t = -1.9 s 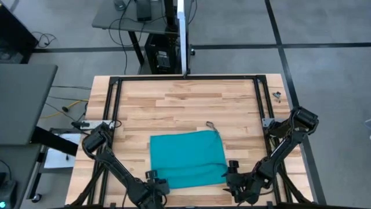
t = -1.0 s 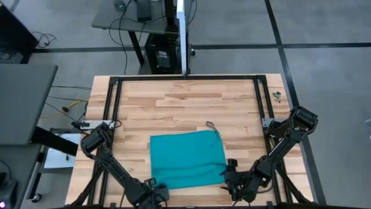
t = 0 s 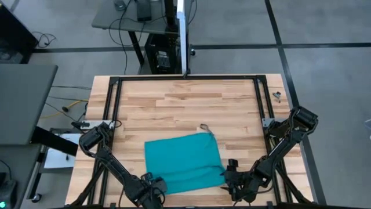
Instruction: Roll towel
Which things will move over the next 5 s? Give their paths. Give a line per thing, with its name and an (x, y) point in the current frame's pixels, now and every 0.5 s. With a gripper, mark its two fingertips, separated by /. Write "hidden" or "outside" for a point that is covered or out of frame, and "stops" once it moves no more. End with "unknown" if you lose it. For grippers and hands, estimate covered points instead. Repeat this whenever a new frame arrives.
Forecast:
teal towel: (184, 164) (184, 164) (184, 164) (184, 164) (184, 164) (184, 164) (184, 164) (184, 164) (185, 167) (187, 175) (187, 176)
robot's left gripper: (157, 191)/(159, 199) (157, 194)/(158, 202) (155, 190)/(157, 198) (159, 192)/(160, 200) (161, 188)/(161, 197) (160, 185)/(160, 193) (160, 186)/(160, 194) (160, 186)/(160, 194) (159, 186)/(160, 193) (157, 200)/(157, 200) (155, 198)/(155, 198)
robot's right gripper: (220, 187)/(220, 175) (220, 193)/(216, 181) (214, 186)/(212, 175) (213, 185)/(212, 174) (213, 185)/(211, 174) (212, 185)/(211, 174) (213, 184)/(212, 173) (215, 188)/(214, 177) (216, 189)/(216, 182) (220, 196)/(220, 196) (221, 203)/(221, 202)

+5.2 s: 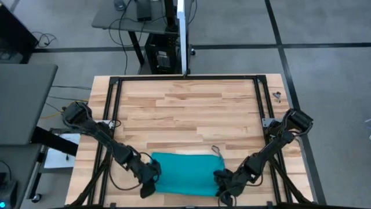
robot's left gripper: (154, 192)/(154, 192) (155, 182)/(155, 183) (155, 177)/(155, 180) (161, 176)/(161, 179) (163, 182)/(163, 185) (161, 177)/(161, 180) (169, 172)/(169, 175) (160, 175)/(159, 181) (157, 188)/(156, 198) (160, 184)/(160, 193) (160, 181)/(160, 190)
robot's right gripper: (218, 197)/(218, 196) (216, 186)/(216, 186) (215, 184)/(216, 179) (210, 183)/(210, 178) (206, 188)/(206, 188) (209, 186)/(209, 186) (204, 177)/(204, 176) (213, 189)/(212, 180) (217, 200)/(217, 190) (216, 198)/(216, 188) (216, 197)/(215, 187)

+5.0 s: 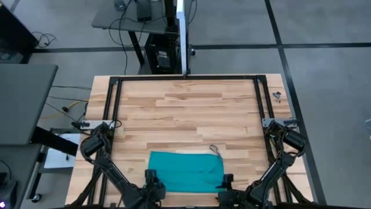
teal towel: (186, 172) (186, 172) (186, 172) (186, 172) (186, 172) (186, 173) (186, 173) (187, 178) (187, 184) stops
robot's left gripper: (160, 181)/(160, 190) (160, 181)/(160, 189) (160, 181)/(160, 189) (160, 180)/(160, 189) (158, 186)/(158, 195) (157, 181)/(157, 190) (157, 186)/(157, 187) (154, 206)/(154, 206) (155, 194)/(155, 194) (152, 185)/(152, 185) (156, 177)/(156, 177)
robot's right gripper: (216, 197)/(215, 187) (215, 192)/(214, 182) (216, 194)/(215, 185) (215, 188)/(215, 181) (216, 190)/(215, 183) (216, 190)/(215, 183) (215, 191)/(215, 190) (221, 208)/(221, 208) outside (215, 203)/(215, 203) (218, 192)/(218, 192)

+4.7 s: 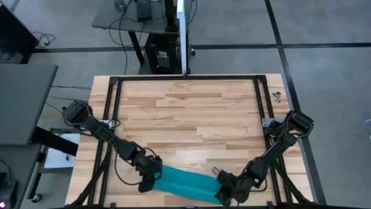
teal towel: (187, 185) (188, 182) (188, 178) (189, 175) (189, 172) (189, 172) (188, 170) (188, 159) (188, 148) (188, 137) (188, 137)
robot's left gripper: (154, 183)/(154, 183) (158, 173)/(158, 174) (158, 173)/(158, 173) (160, 162)/(160, 162) (159, 156)/(159, 160) (162, 159)/(161, 164) (160, 164)/(160, 168) (163, 146)/(164, 149) (163, 133)/(164, 136) (157, 116)/(157, 117) (149, 113)/(149, 114)
robot's right gripper: (216, 198)/(216, 198) (218, 191)/(218, 190) (219, 193)/(219, 193) (218, 183)/(218, 183) (217, 179)/(220, 176) (212, 180)/(214, 176) (215, 181)/(215, 181) (218, 153)/(218, 153) (217, 134)/(217, 134) (221, 119)/(221, 119) (230, 123)/(230, 123)

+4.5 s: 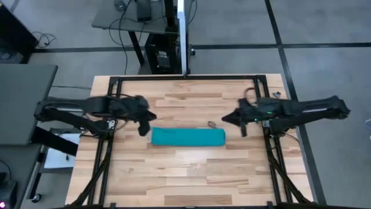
robot's left gripper: (157, 116)/(157, 117) (149, 113)/(149, 114) (152, 116)/(152, 117) (145, 118)/(145, 119) (140, 119)/(139, 120) (146, 128)/(145, 130) (145, 124)/(145, 125) stops
robot's right gripper: (221, 119)/(221, 119) (230, 123)/(230, 123) (229, 120)/(229, 120) (230, 117)/(230, 117) stops

